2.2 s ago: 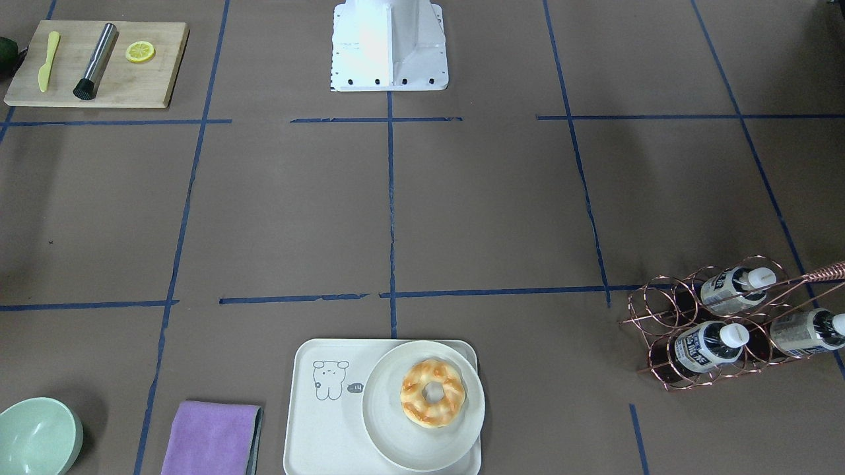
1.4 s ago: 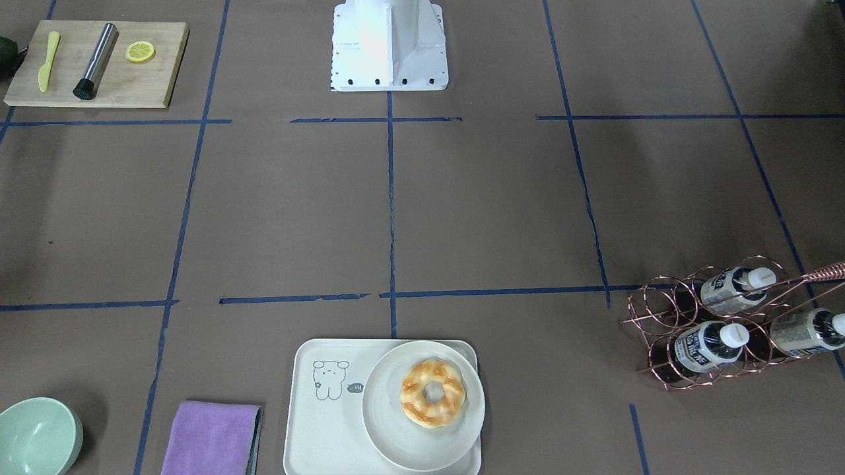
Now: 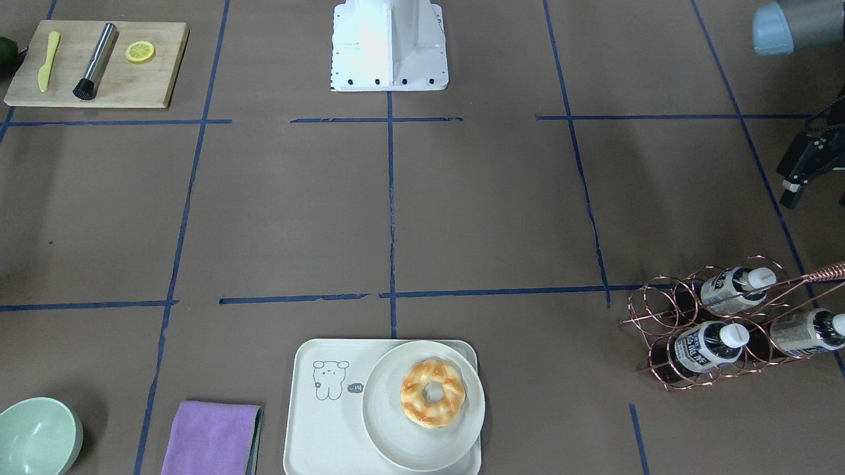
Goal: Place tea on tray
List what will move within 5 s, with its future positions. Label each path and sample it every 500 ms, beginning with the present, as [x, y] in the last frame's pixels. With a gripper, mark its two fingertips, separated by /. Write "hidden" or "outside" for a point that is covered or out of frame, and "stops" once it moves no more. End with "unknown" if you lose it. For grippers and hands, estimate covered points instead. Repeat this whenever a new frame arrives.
robot's left gripper: [843, 207]/[787, 206] [801, 225]/[744, 230] [782, 256]/[728, 261] [772, 269]/[731, 272] [770, 271]/[730, 273] [771, 273]/[731, 276] [781, 275]/[741, 278] [780, 280]/[741, 283] [778, 284]/[742, 287] [775, 286]/[749, 289] [787, 292]/[766, 294]

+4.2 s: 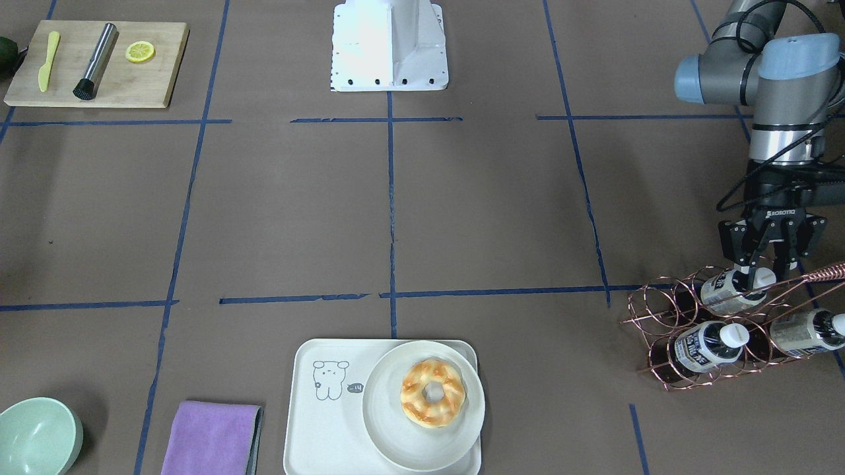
dark tea bottle with white cap: [726, 292] [734, 292] [742, 292] [749, 291] [750, 290] [752, 289] [755, 282] [761, 266] [766, 238] [769, 206] [687, 226]
robot's left gripper: [777, 284]/[743, 288] [776, 288]/[756, 290] [795, 295]/[773, 296] [805, 295]/[781, 296] [810, 295]/[785, 295] [813, 291]/[789, 291] [824, 278]/[800, 277] [829, 254]/[806, 252] [840, 220]/[818, 217] outside/[832, 172] [760, 204]/[737, 200]

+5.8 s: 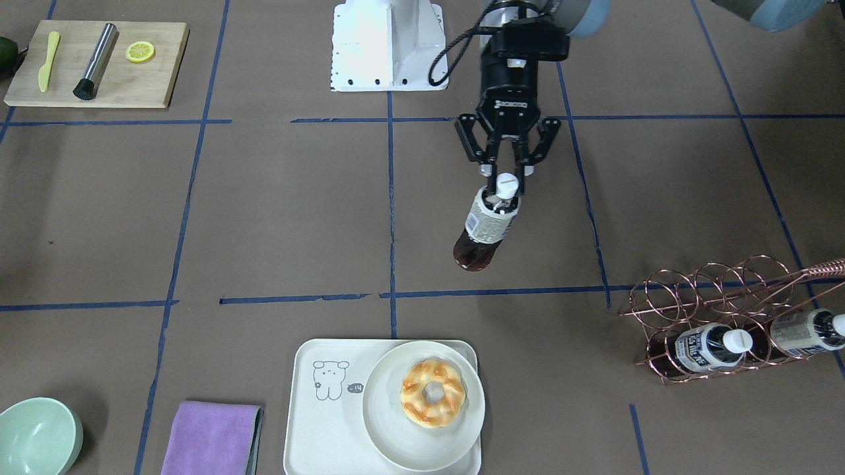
dark tea bottle with white cap: [486, 226] [459, 232] [431, 238] [404, 245] stops
robot's left gripper: [514, 197]/[491, 196] [436, 210]/[412, 210] [413, 217]/[391, 218] [411, 220]/[390, 221] [422, 205]/[371, 205] [453, 171]/[390, 162] [533, 188]/[477, 185] [650, 170]/[594, 172] [809, 162]/[748, 157] outside outside
robot's right gripper: outside outside outside outside outside outside outside outside outside [132, 210]/[74, 221] [283, 172]/[221, 179]

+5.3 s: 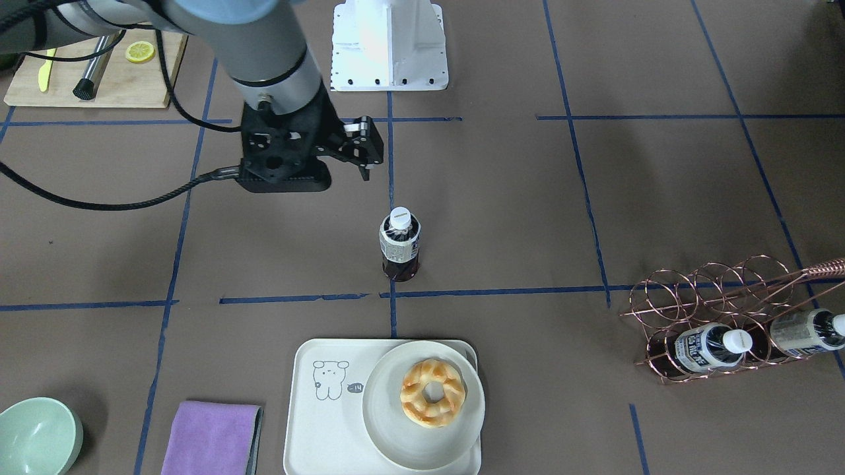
dark tea bottle with white cap: [401, 245] [401, 245] [401, 245] [391, 259] [367, 288] [344, 316] [329, 353] [320, 382] [323, 380] stops
robot's right gripper: [360, 175]/[297, 178] [424, 205]/[365, 205] [421, 218]/[380, 218] [415, 221]/[384, 221] [408, 226]/[388, 226] [349, 285]/[325, 285] [297, 359]/[272, 360] [312, 365]/[288, 366] [321, 363]/[296, 364] [340, 363]/[270, 365] [222, 337]/[140, 347]

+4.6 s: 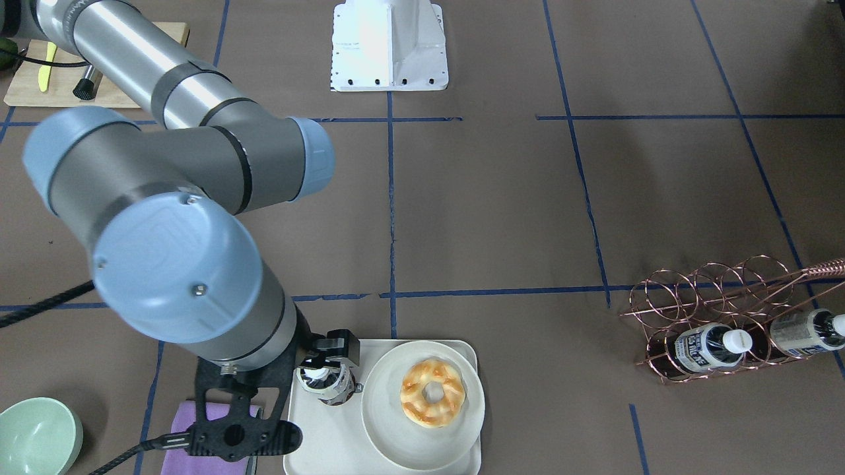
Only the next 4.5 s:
robot's right gripper: [328, 362]/[253, 364] [157, 321]/[72, 335] outside outside outside outside stops

